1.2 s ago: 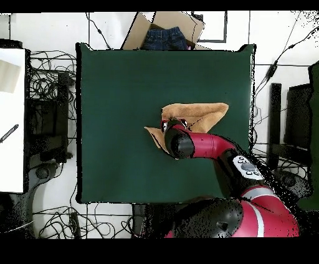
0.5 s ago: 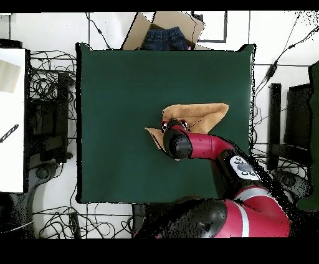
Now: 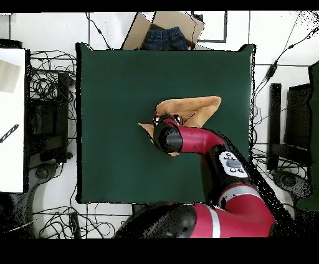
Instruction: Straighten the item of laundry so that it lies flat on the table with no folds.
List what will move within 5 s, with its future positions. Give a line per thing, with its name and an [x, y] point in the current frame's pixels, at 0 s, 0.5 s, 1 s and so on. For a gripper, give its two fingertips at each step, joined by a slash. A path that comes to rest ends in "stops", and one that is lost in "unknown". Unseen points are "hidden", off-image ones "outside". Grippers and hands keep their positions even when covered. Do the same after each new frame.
tan towel: [177, 122] [167, 115] [163, 113] [162, 113] [158, 114] [156, 117] [157, 117] [157, 115] [155, 114] [152, 114] [152, 114]
gripper: [164, 114]/[164, 114] [152, 109]/[152, 109] [148, 109]/[148, 109] [148, 107]/[148, 107] [145, 109]/[145, 109] [144, 103]/[144, 103] [149, 102]/[149, 102] [149, 98]/[149, 98] [137, 100]/[137, 100] [133, 100]/[133, 100] [129, 100]/[129, 100]

